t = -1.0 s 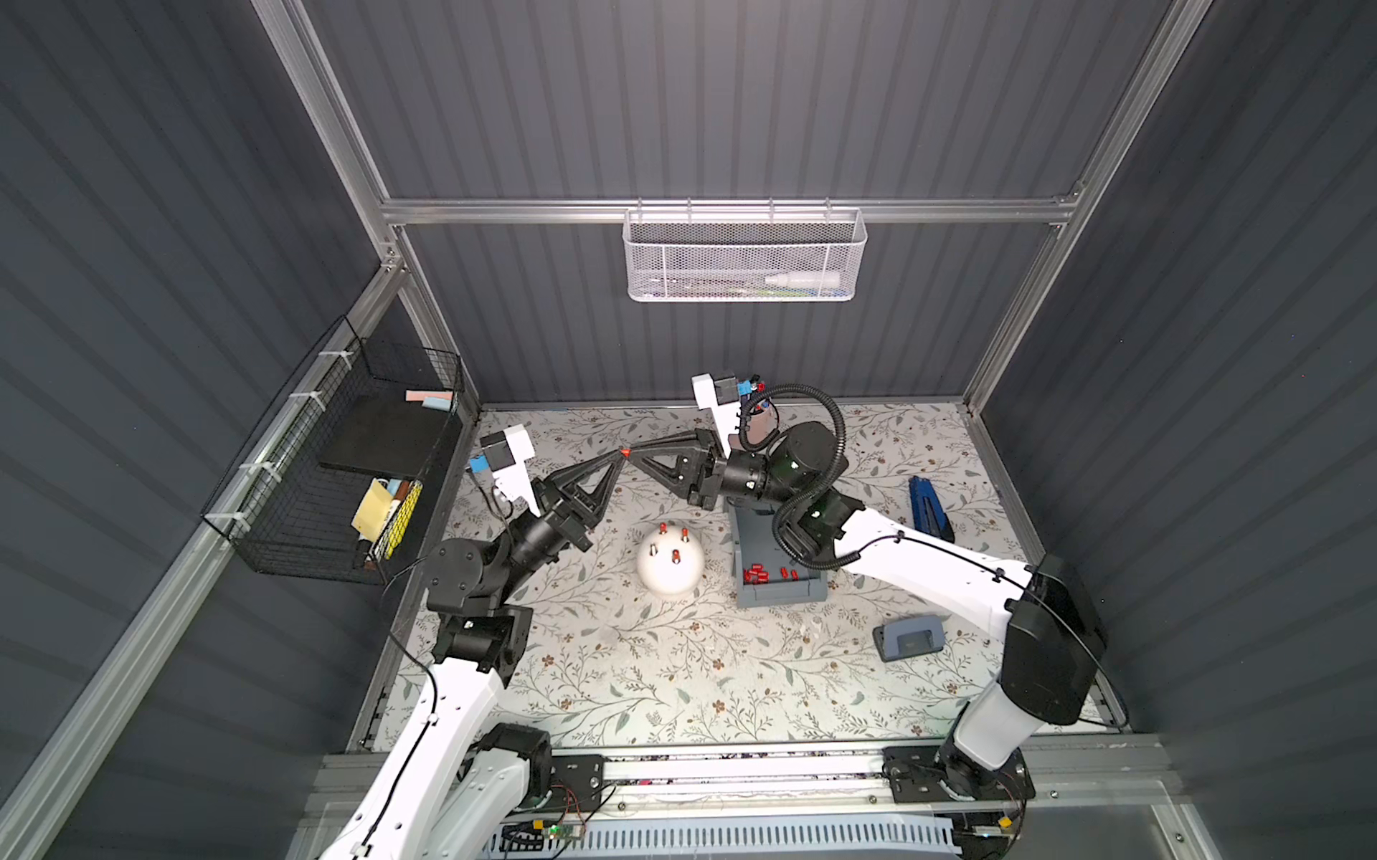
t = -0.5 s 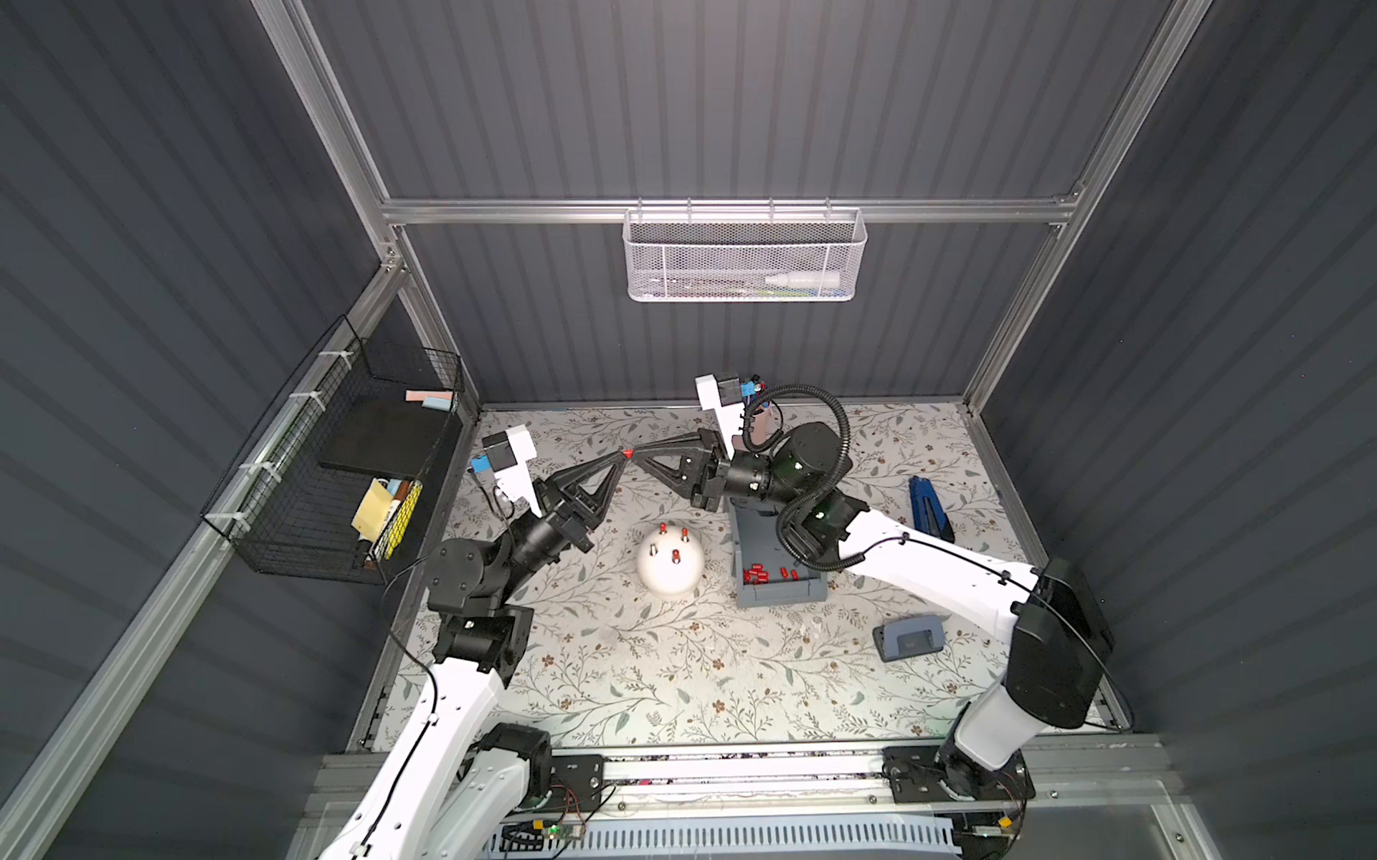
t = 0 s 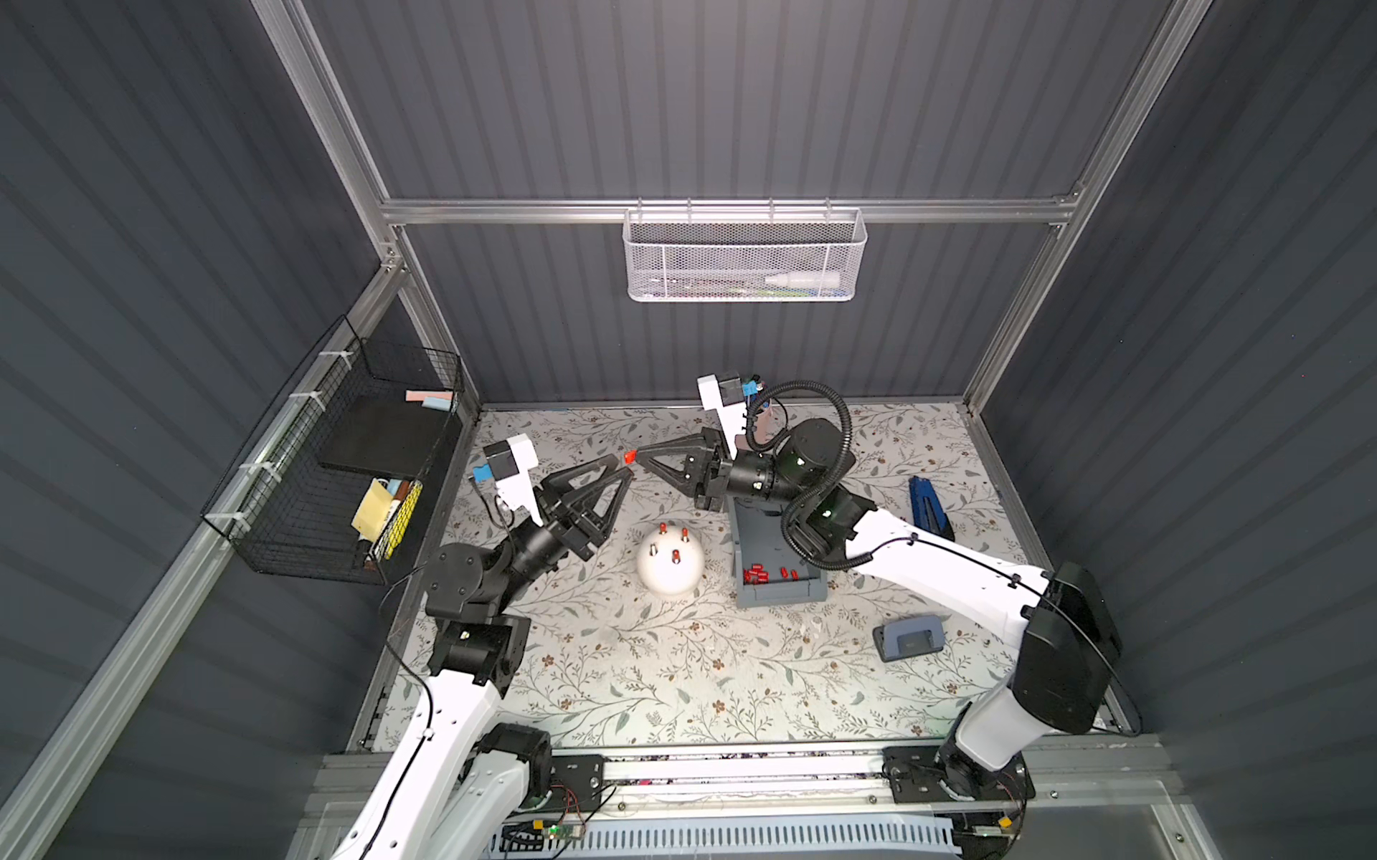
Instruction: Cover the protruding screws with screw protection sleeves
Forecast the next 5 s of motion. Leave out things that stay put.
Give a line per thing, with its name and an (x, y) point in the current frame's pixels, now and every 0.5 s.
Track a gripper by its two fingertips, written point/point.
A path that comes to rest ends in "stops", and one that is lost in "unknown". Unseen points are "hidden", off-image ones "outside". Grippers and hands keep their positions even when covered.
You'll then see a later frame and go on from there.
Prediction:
red screw protection sleeve: (630, 458) (646, 484) hidden hidden hidden hidden hidden hidden hidden hidden hidden
robot's left gripper: (619, 461)/(632, 474) (513, 505)/(576, 501) (456, 557)/(524, 540) (448, 563)/(516, 545) stops
robot's right gripper: (637, 456)/(637, 456) (651, 481)/(651, 481) (658, 534)/(658, 534) (656, 535)/(656, 535) (658, 537)/(658, 537) (657, 537)/(657, 537) (655, 539)/(655, 539) (655, 540)/(656, 540) (650, 544)/(650, 544) (645, 548)/(645, 548) (643, 553)/(643, 553)

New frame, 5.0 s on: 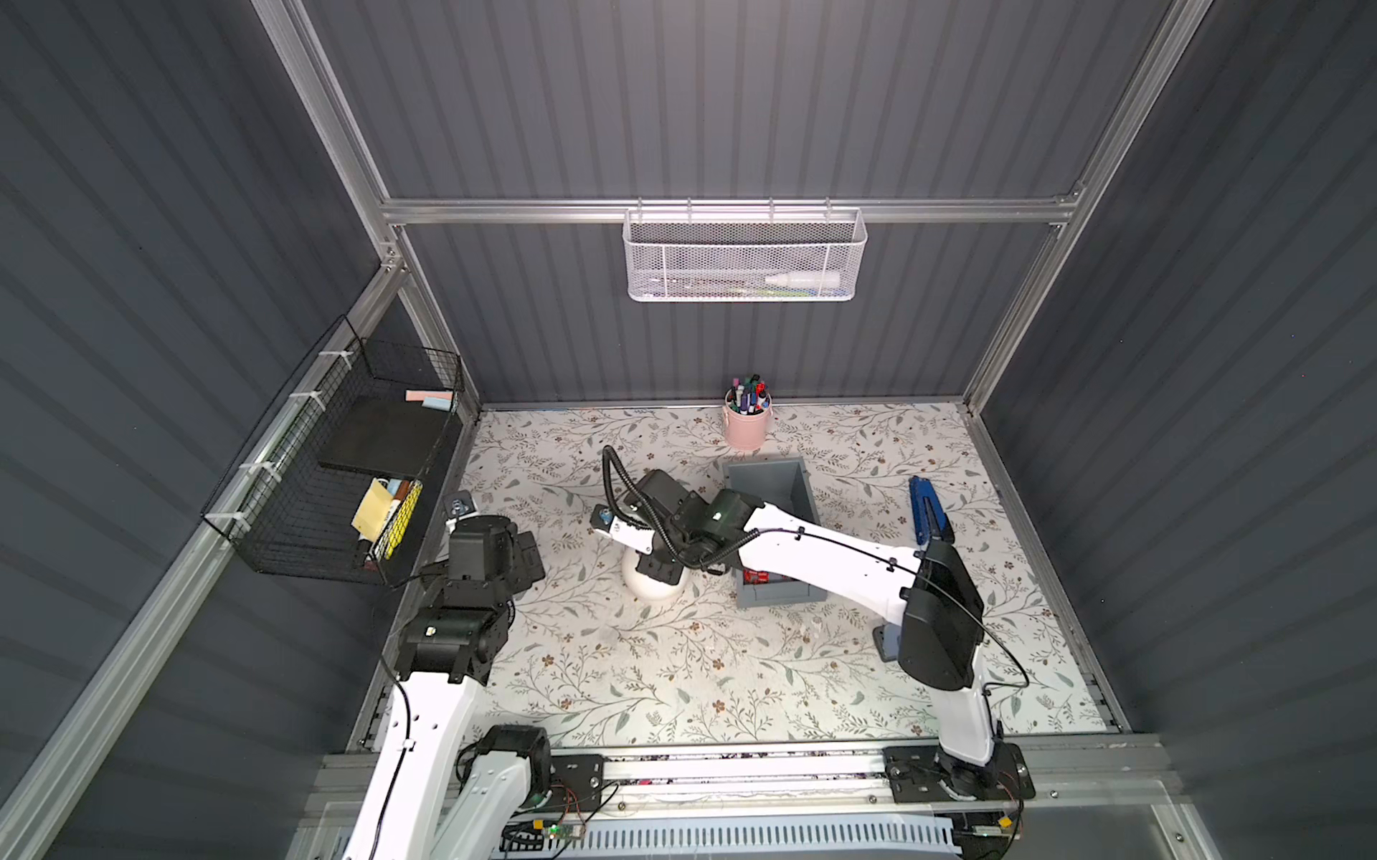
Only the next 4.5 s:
robot's left gripper: (450, 570)/(516, 545) (451, 570)/(516, 545) (453, 570)/(517, 545) (454, 571)/(518, 545) (455, 574)/(519, 548) (458, 574)/(521, 548) (479, 599)/(540, 590) (491, 607)/(545, 603) (526, 588)/(578, 587) (531, 575)/(581, 570)
robot's right gripper: (643, 553)/(643, 553) (641, 559)/(642, 556) (638, 561)/(639, 557) (638, 556)/(639, 554) (640, 555)/(640, 553) (644, 571)/(651, 554) (747, 453)/(768, 442) (897, 532)/(924, 537) (892, 518)/(937, 525) (898, 511)/(949, 521)

